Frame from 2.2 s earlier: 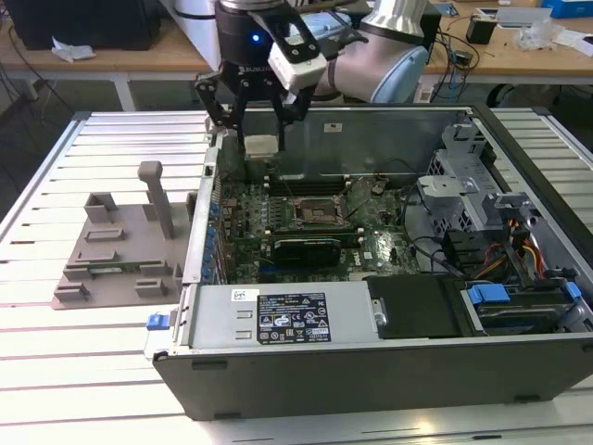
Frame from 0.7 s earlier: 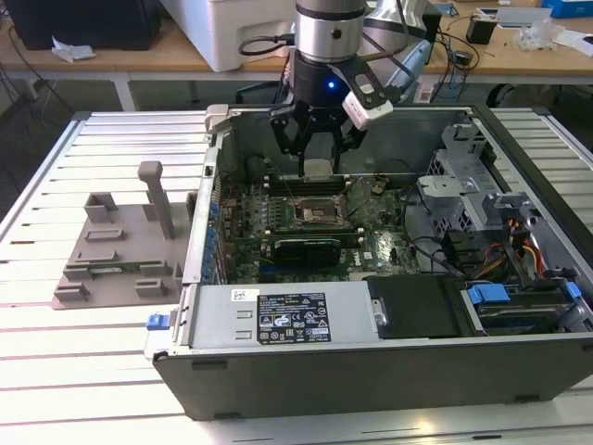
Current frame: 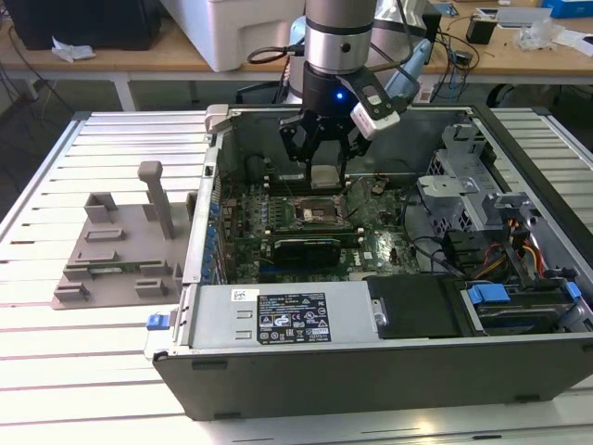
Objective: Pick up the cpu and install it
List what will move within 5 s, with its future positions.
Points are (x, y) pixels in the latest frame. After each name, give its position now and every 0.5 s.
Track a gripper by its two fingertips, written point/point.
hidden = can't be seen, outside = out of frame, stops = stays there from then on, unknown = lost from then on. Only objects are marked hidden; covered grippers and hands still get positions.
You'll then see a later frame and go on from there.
black two-finger gripper: (309, 182)/(342, 181) (309, 182)/(342, 181) (308, 181)/(342, 181) (308, 181)/(341, 183) (307, 179)/(340, 185) (307, 178)/(339, 186) (307, 177)/(338, 187) (308, 176)/(337, 188) stops

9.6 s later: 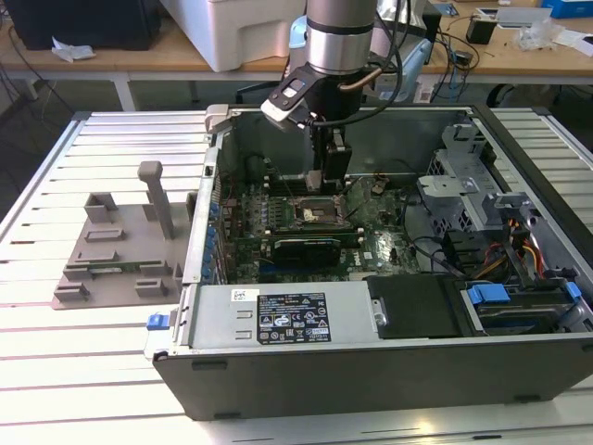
square silver CPU: (319, 178) (318, 183) (318, 188) (317, 194) (317, 199) (316, 204) (316, 209) stops
black two-finger gripper: (322, 171)/(328, 192) (321, 176)/(327, 197) (320, 181)/(326, 201) (320, 186)/(325, 206) (320, 191)/(325, 211) (319, 196)/(324, 216) stops

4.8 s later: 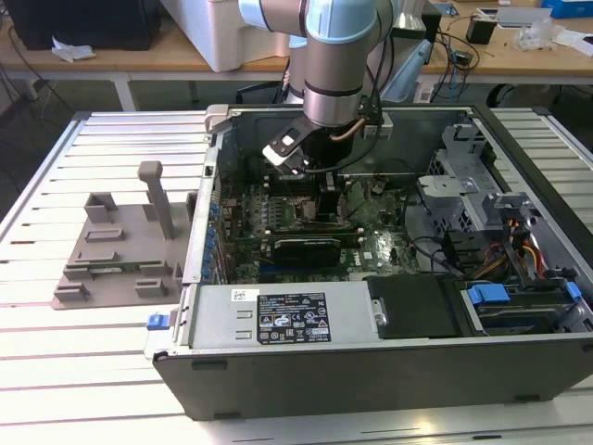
black two-finger gripper: (319, 201)/(323, 222) (319, 197)/(323, 214) (319, 193)/(322, 206) (320, 189)/(322, 198) (321, 181)/(322, 186) (322, 177)/(322, 181) (323, 176)/(324, 181) (331, 175)/(331, 180) (339, 177)/(340, 182) (349, 180)/(350, 185) (359, 183)/(360, 187)

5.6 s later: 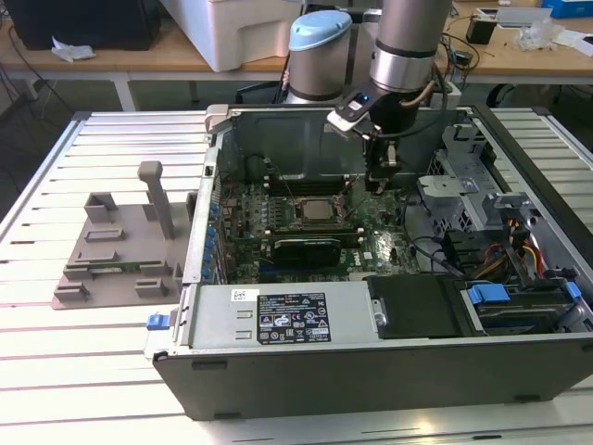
metal CPU socket cover frame: (344, 197) (340, 195) (330, 200) (317, 208) stops
thin metal socket lever: (355, 208) (348, 205) (343, 204) (339, 203) (334, 206) (328, 209) (323, 212) stops
black two-finger gripper: (371, 186)/(372, 191) (360, 187)/(361, 192) (352, 187)/(353, 192) (347, 187)/(348, 192) (334, 191)/(335, 196) (321, 195)/(322, 200) (308, 199)/(309, 204) (306, 202)/(306, 206) stops

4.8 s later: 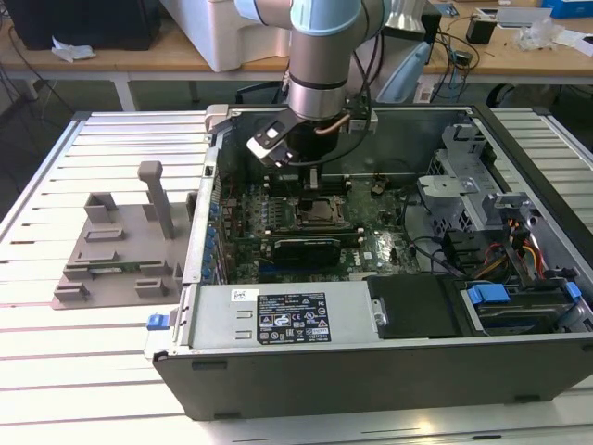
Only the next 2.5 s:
black two-finger gripper: (305, 206)/(306, 210) (311, 202)/(312, 207) (317, 198)/(318, 203) (309, 201)/(310, 206) (302, 205)/(303, 210) (300, 209)/(301, 213)

